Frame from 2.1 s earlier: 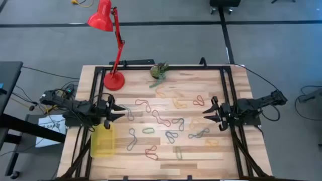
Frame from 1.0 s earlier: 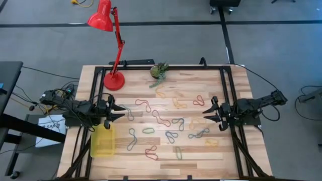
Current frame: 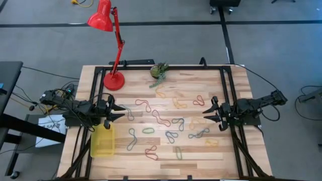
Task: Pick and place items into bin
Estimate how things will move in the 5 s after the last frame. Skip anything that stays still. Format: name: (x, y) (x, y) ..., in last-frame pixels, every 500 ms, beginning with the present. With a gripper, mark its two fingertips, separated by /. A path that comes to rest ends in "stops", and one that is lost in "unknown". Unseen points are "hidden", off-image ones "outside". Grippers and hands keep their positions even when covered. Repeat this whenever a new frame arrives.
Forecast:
robot's left gripper: (126, 109)/(125, 114) (126, 109)/(125, 114) (126, 109)/(125, 114) (126, 109)/(125, 114) (125, 108)/(124, 112) (122, 100)/(123, 104) (130, 93)/(132, 97) (134, 99)/(136, 103) (133, 99)/(135, 103) (135, 105)/(136, 109) (126, 106)/(127, 110)
robot's right gripper: (204, 117)/(203, 114) (204, 117)/(203, 114) (204, 117)/(203, 114) (204, 117)/(203, 114) (204, 116)/(203, 113) (210, 98)/(210, 95) (197, 95)/(198, 92) (191, 100)/(192, 97) (191, 98)/(193, 95) (190, 97)/(192, 94) (189, 96)/(191, 93)

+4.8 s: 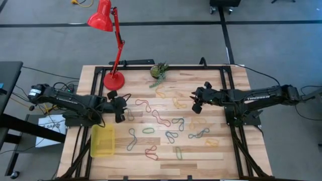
dark green rubber band: (127, 112) (127, 112) (127, 112) (127, 112) (127, 110) (120, 115) hidden hidden hidden hidden hidden
robot's left gripper: (125, 104)/(127, 108) (124, 107)/(125, 111) (126, 107)/(126, 111) (126, 109)/(126, 110) (128, 107)/(128, 107) (116, 111)/(116, 111) (102, 125)/(102, 125) (102, 137)/(102, 137) (107, 131)/(107, 131) (106, 130)/(107, 132) (113, 125)/(115, 127)

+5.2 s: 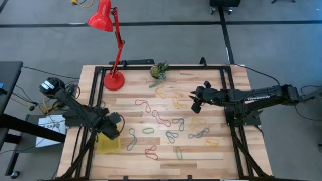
yellow plastic bin: (107, 137) (112, 128) (114, 124) (116, 123) stops
red rubber band: (144, 105) (144, 105) (144, 105) (144, 105) (144, 105) (144, 105) (144, 105) (144, 105) (137, 106) (125, 107) (114, 108)
robot's left gripper: (115, 122)/(116, 124) (118, 113)/(119, 115) (123, 109)/(123, 112) (126, 104)/(127, 107) (140, 99)/(141, 101) (144, 101)/(144, 104) (145, 101)/(146, 103) (145, 102)/(145, 103) (145, 101)/(145, 101) (134, 97)/(134, 97) (113, 106)/(113, 106)

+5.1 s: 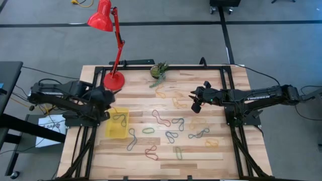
red rubber band: (111, 109) (116, 118) (117, 120) (117, 122) (117, 122) (117, 122) hidden hidden (117, 122) stops
robot's left gripper: (111, 107)/(111, 107) (112, 114)/(112, 114) (118, 117)/(118, 118) (122, 116)/(123, 118) (134, 119)/(134, 122) (137, 124)/(136, 126) (139, 135)/(138, 137) (136, 140)/(135, 142) (135, 141)/(134, 143) (136, 139)/(135, 141) (137, 138)/(135, 140)

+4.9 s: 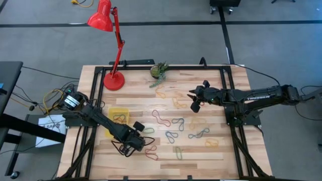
blue rubber band: (132, 139) (132, 139) (132, 139) (132, 139) hidden hidden hidden hidden hidden (118, 124) (118, 124)
robot's left gripper: (137, 138)/(135, 140) (137, 140)/(135, 142) (137, 141)/(137, 142) (132, 132)/(132, 132) (125, 118)/(125, 118) (115, 116)/(115, 116) (117, 119)/(117, 119) (119, 117)/(119, 118) (125, 117)/(126, 119) (122, 101)/(123, 104) (107, 81)/(108, 83)

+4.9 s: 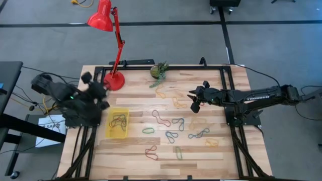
red rubber band: (199, 101) (199, 101) (199, 101) (199, 101) (199, 101) (199, 101) (199, 101) hidden hidden (167, 98) (164, 96)
robot's left gripper: (109, 83)/(111, 85) (116, 85)/(118, 87) (136, 91)/(136, 92) (137, 72)/(137, 73) (144, 80)/(145, 83) (150, 83)/(151, 86) (152, 86)/(152, 89) (152, 86)/(153, 89) (150, 84)/(151, 87) (139, 87)/(139, 90) (157, 95)/(157, 98)
robot's right gripper: (187, 95)/(189, 92) (188, 94)/(189, 91) (187, 92)/(188, 90) (188, 92)/(189, 90) (187, 98)/(188, 95) (200, 103)/(201, 100) (199, 104)/(201, 102) (201, 106)/(203, 103) (193, 104)/(193, 104) (169, 98)/(169, 98) (162, 95)/(162, 95)

